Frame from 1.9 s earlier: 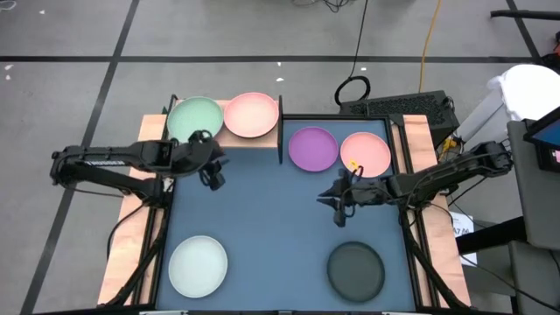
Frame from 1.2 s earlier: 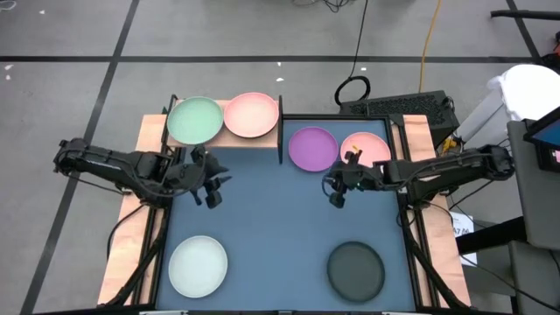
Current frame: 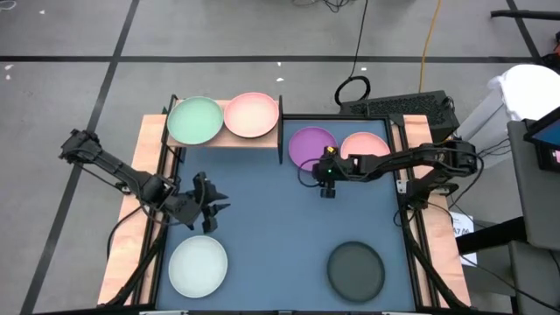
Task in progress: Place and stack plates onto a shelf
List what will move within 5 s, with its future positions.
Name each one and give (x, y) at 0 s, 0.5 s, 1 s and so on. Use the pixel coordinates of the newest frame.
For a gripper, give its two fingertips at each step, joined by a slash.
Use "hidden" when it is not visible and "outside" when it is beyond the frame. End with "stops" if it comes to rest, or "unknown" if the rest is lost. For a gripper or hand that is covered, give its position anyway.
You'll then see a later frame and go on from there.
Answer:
purple plate: (313, 149) (313, 149) (316, 151) (317, 151) (316, 138) (315, 123) (288, 107) (262, 103) (257, 107) stops
robot's right gripper: (314, 176)/(315, 167) (316, 175)/(316, 169) (318, 174)/(318, 172) (316, 173)/(316, 173) (315, 167)/(315, 167) (310, 150)/(310, 150) (286, 137)/(286, 137) (263, 133)/(263, 133) (257, 134)/(257, 134) stops

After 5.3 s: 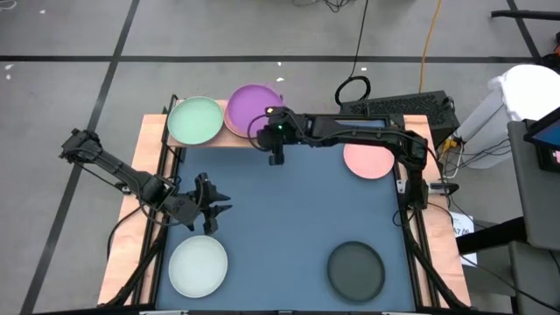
robot's left gripper: (230, 199)/(232, 206) (230, 199)/(232, 206) (231, 199)/(232, 206) (231, 199)/(232, 206) (230, 199)/(232, 206) (232, 205)/(233, 212) (229, 219)/(230, 225) (223, 234)/(225, 246) (216, 235)/(215, 250) (214, 232)/(212, 243) (212, 234)/(210, 240)
robot's right gripper: (257, 136)/(257, 136) (256, 139)/(256, 139) (255, 138)/(255, 136) (255, 137)/(255, 130) (266, 147)/(266, 139) (305, 191)/(305, 184) (323, 202)/(324, 196) (327, 216)/(327, 210) stops

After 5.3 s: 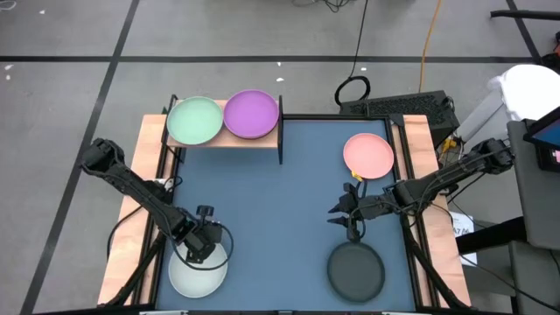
white plate: (198, 266) (200, 264) (206, 268) (220, 233) (235, 199) (237, 166) (219, 136) (201, 106) (195, 106) (193, 115) (195, 120)
robot's left gripper: (212, 234)/(210, 240) (208, 233)/(207, 238) (211, 237)/(211, 238) (224, 219)/(224, 219) (228, 180)/(228, 180) (216, 136)/(217, 136) (185, 105)/(186, 105) (168, 101)/(168, 101) (165, 108)/(165, 108) (163, 116)/(165, 116) (163, 118)/(166, 118)
robot's right gripper: (327, 220)/(327, 213) (328, 221)/(327, 215) (327, 221)/(327, 214) (327, 221)/(327, 214) (327, 220)/(326, 213) (327, 212)/(326, 204) (329, 207)/(328, 199) stops

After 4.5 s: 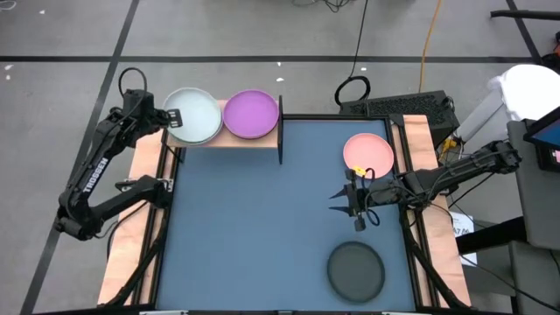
robot's left gripper: (163, 116)/(165, 116) (163, 118)/(166, 118) (167, 126)/(170, 126) (166, 126)/(167, 126) (166, 129)/(167, 129) (166, 122)/(166, 122) (174, 123)/(174, 124) (205, 138)/(205, 138) (223, 159)/(223, 159) (225, 164)/(225, 164) (225, 164)/(225, 164)
robot's right gripper: (329, 207)/(328, 199) (329, 207)/(328, 199) (329, 207)/(328, 199) (329, 207)/(328, 199) (329, 207)/(328, 199) (329, 206)/(328, 199) (332, 184)/(334, 177) (339, 183)/(342, 177) (346, 213)/(348, 208) (358, 240)/(359, 235) (360, 238)/(362, 233)

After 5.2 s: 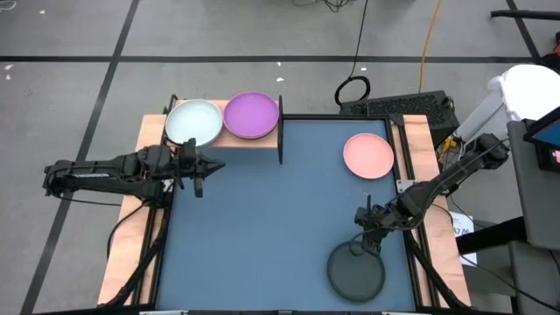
dark grey plate: (355, 271) (355, 271) (350, 273) (332, 253) (319, 217) (299, 182) (280, 149) (264, 110) (255, 90) (253, 90) (253, 97)
robot's right gripper: (361, 243)/(363, 237) (360, 247)/(361, 241) (357, 248)/(357, 248) (341, 232)/(341, 232) (335, 196)/(335, 196) (315, 157)/(315, 157) (296, 126)/(296, 126) (285, 95)/(285, 95) (275, 73)/(275, 73) (278, 80)/(278, 80) (276, 91)/(276, 91)

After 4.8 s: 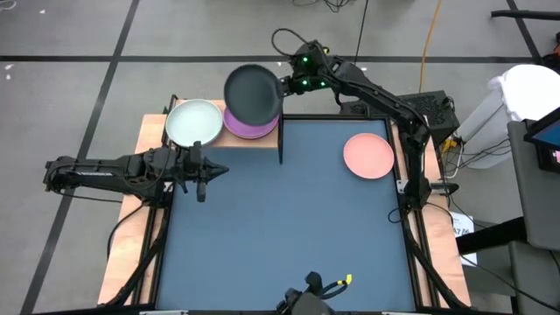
dark grey plate: (254, 94) (253, 100) (252, 106) (251, 110) stops
robot's right gripper: (279, 86)/(279, 86) (274, 96)/(274, 96) (274, 99)/(275, 99) (273, 100)/(274, 100) (271, 97)/(276, 94) (268, 118)/(268, 118) (278, 116)/(278, 116) (278, 116)/(278, 116) (312, 141)/(312, 141) (343, 176)/(345, 173) (348, 176)/(356, 170)

